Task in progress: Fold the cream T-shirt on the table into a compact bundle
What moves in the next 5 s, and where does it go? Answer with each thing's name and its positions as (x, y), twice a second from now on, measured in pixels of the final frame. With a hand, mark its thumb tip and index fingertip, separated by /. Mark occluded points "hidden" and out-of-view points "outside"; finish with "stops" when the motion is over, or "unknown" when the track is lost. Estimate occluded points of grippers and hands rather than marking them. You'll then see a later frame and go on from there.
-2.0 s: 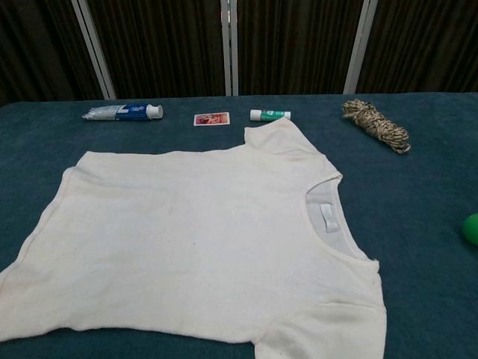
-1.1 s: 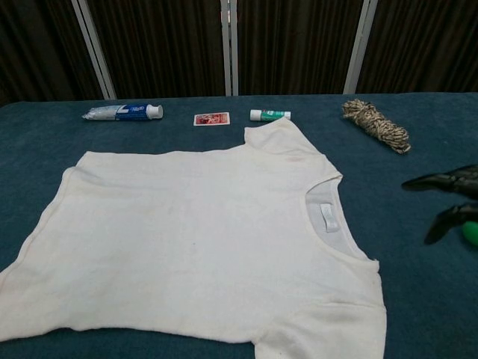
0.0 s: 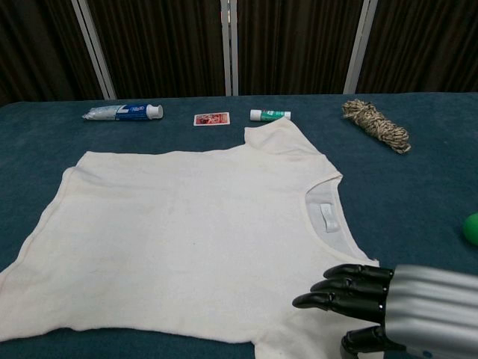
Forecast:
left robot hand: outside outside outside outside outside (0, 314)/(0, 293) (0, 326)/(0, 309) (0, 329)/(0, 315) (0, 328)/(1, 316) (0, 324)/(0, 313) (0, 334)/(0, 323)
right robot hand: (396, 358)/(352, 358) (366, 358)/(326, 356) (347, 338)/(306, 319) (346, 329)/(329, 324) (349, 317)/(331, 313) (351, 318)/(333, 314) (352, 317)/(335, 314) (354, 317)/(336, 313) (354, 316)/(336, 312) (365, 324)/(346, 317) (386, 338)/(364, 330)

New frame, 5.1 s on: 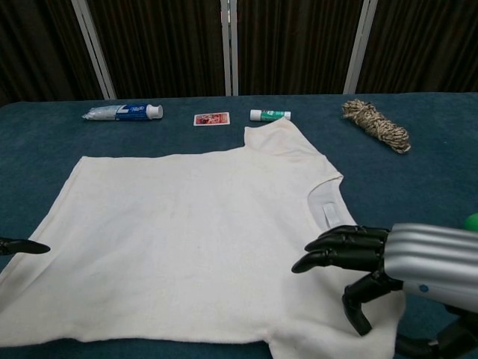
cream T-shirt: (205, 246) (206, 263) (206, 277) (208, 255) (202, 228) (197, 219) (197, 216) (197, 213) stops
left robot hand: (0, 337)/(0, 326) (0, 358)/(0, 353) (0, 358)/(0, 358) (1, 288)/(3, 278) (12, 204)/(18, 200) (37, 186)/(41, 182) (48, 183)/(51, 178) (52, 181)/(56, 176) (59, 181)/(62, 176) (64, 184)/(73, 175) (63, 181)/(83, 155)
right robot hand: (390, 341)/(367, 333) (424, 358)/(400, 358) (448, 358)/(422, 358) (399, 289)/(380, 285) (354, 205)/(340, 199) (328, 175)/(317, 169) (320, 165)/(310, 159) (317, 157)/(308, 151) (320, 155)/(311, 149) (321, 159)/(312, 153) (321, 159)/(313, 153)

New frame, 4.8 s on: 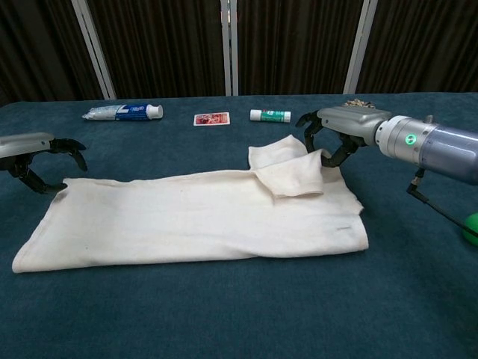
left robot hand: (66, 185)/(85, 170) (57, 174)/(81, 132) (51, 164)/(73, 121) (38, 156)/(60, 111) outside outside outside outside outside outside outside
right robot hand: (320, 159)/(312, 153) (322, 159)/(314, 153) (323, 163)/(314, 154) (338, 188)/(300, 130) (372, 155)/(325, 90) (332, 118)/(302, 74) (301, 127)/(291, 116) (297, 143)/(290, 135) (302, 147)/(291, 135) (296, 148)/(291, 135) (291, 147)/(289, 135)

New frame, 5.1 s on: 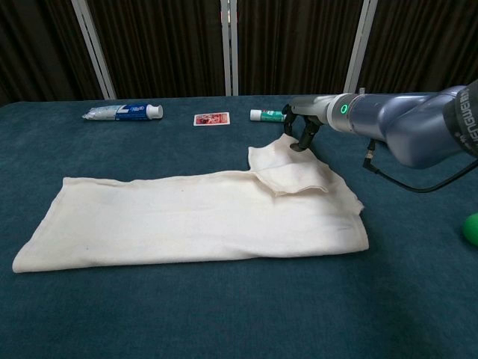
right robot hand: (291, 147)/(288, 135) (288, 143)/(287, 132) (290, 146)/(287, 135) (301, 151)/(295, 141) (317, 162)/(312, 156) (327, 177)/(323, 174) (328, 186)/(321, 182) (332, 193)/(321, 186) (379, 168)/(318, 125) outside outside

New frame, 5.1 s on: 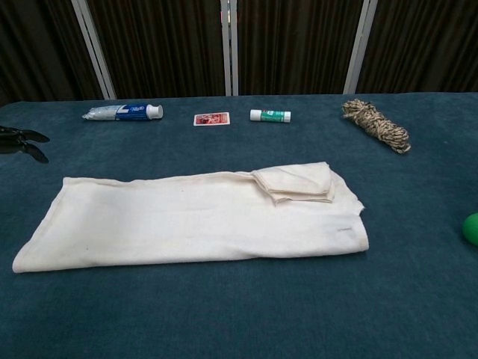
cream T-shirt: (198, 216) (198, 216) (198, 216) (198, 216) (198, 216) (199, 216) (200, 216) (200, 216) (201, 216) (198, 216) (187, 216)
left robot hand: (0, 218)/(47, 162) (12, 227)/(46, 196) (27, 225)/(60, 202) (41, 227)/(76, 208) (44, 229)/(78, 210) (52, 223)/(86, 206) (57, 218)/(88, 206) (58, 220)/(87, 210) (60, 220)/(79, 212) (52, 217)/(71, 209) (31, 212)/(50, 204)

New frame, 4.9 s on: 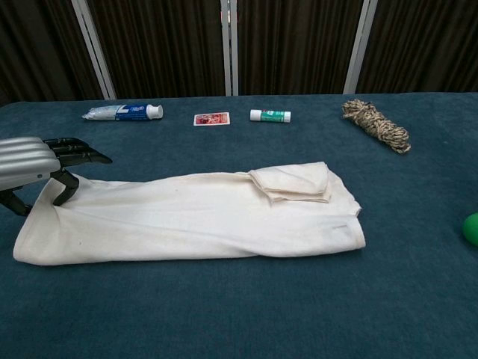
cream T-shirt: (191, 215) (172, 216) (125, 219) (74, 222) (90, 220) (111, 216) (121, 216) (126, 218) (129, 219) stops
left robot hand: (35, 212)/(55, 204) (13, 214)/(33, 206) (0, 209)/(0, 200) outside (0, 175)/(6, 167) (50, 173)/(71, 166) (94, 180)/(117, 175) (122, 195)/(145, 190) (137, 204)/(157, 200) (150, 199)/(179, 180) (170, 181)/(220, 122)

